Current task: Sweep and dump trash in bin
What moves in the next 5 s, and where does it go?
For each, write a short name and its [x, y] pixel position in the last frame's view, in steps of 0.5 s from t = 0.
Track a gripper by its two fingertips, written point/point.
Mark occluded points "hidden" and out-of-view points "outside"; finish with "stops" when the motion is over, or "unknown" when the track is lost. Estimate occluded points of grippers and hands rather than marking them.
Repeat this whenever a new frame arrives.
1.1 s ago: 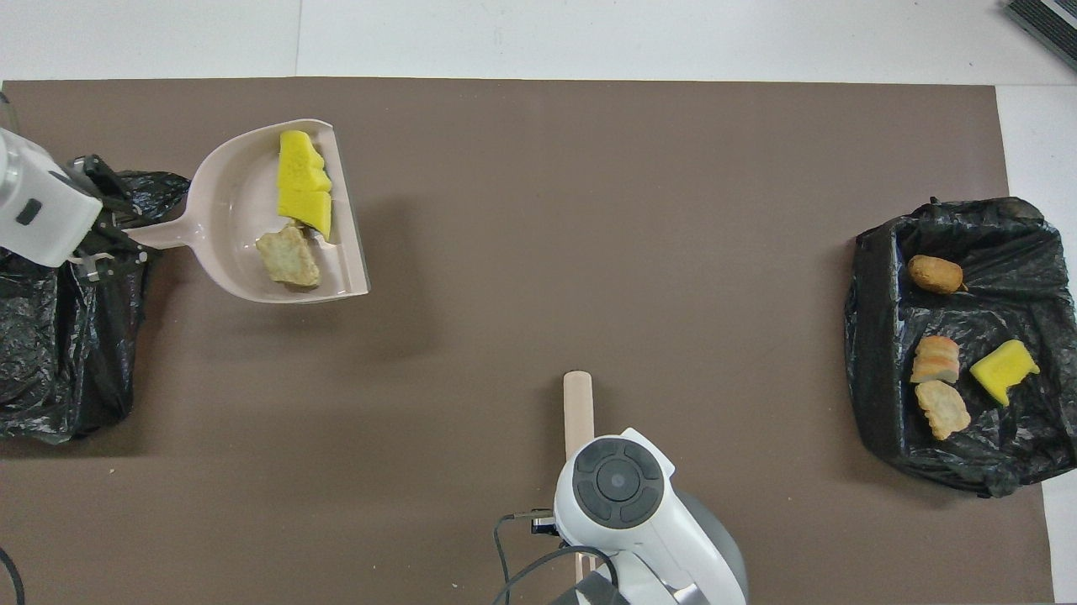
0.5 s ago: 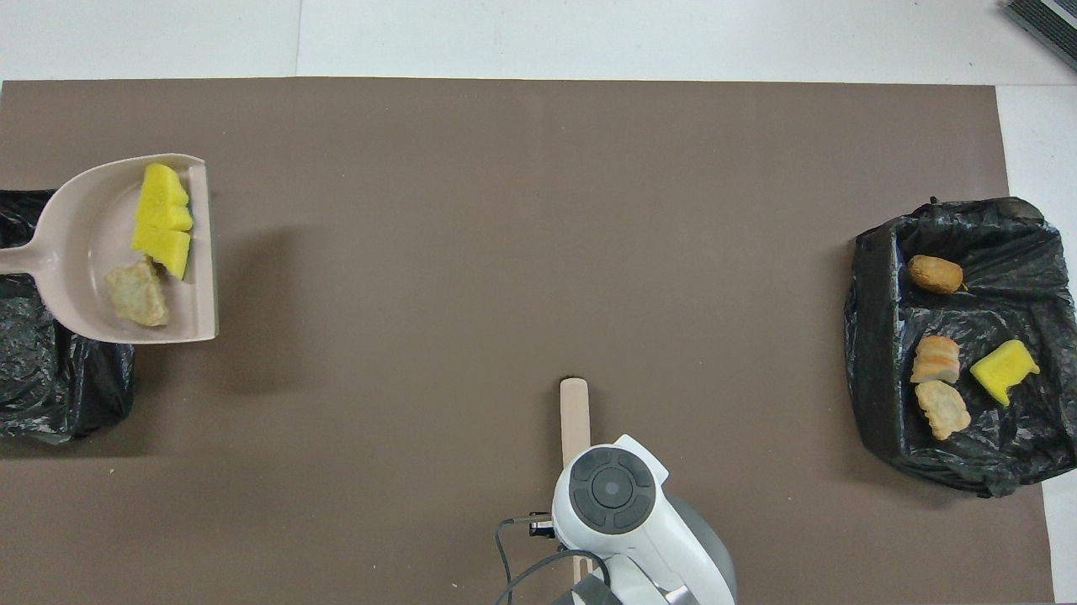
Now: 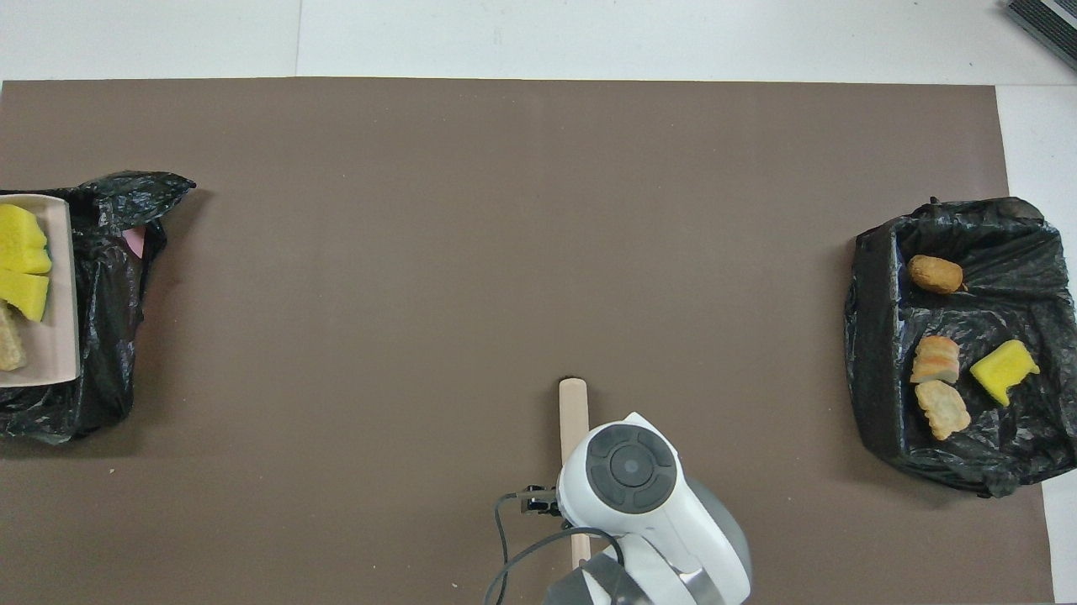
beige dustpan: [10, 292] [2, 324] hidden hidden hidden [10, 269] [37, 270] [112, 271] [264, 280] [398, 275] [508, 249]
yellow sponge piece: [19, 239] hidden [10, 255] [9, 266] [8, 263] hidden hidden hidden hidden [8, 262] [8, 262]
robot's left gripper: outside outside outside outside outside outside outside [22, 357]/outside [238, 359]/[208, 357] [412, 363]/[384, 365] [541, 320]/[517, 323]
robot's right gripper: [612, 506]/[547, 505] [674, 427]/[603, 420] [800, 366]/[720, 361] [1022, 308]/[930, 303] outside/[983, 294] outside/[986, 295] outside/[979, 303] outside/[980, 303] stops

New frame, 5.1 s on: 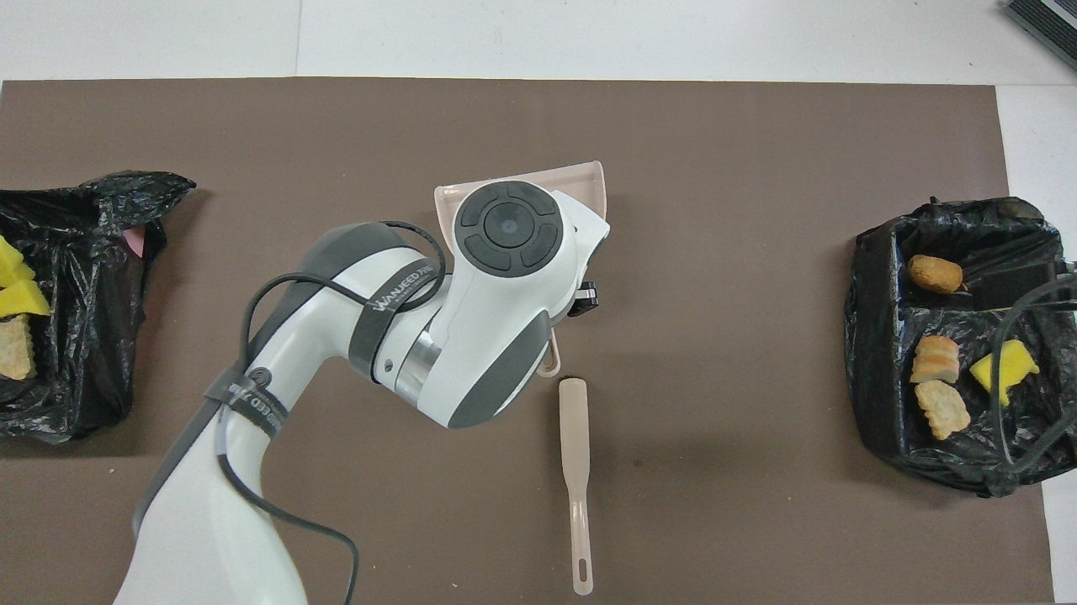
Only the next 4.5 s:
beige dustpan: [527, 244] [570, 263] [581, 269] stops
robot's left gripper: [552, 313]/[529, 317] [594, 329]/[572, 330] [607, 307]/[550, 311] [504, 244]/[435, 253] [347, 214]/[272, 214] [228, 226]/[145, 228] [177, 280]/[89, 277] [150, 300]/[58, 295] [136, 293]/[41, 288] [130, 301]/[35, 296]

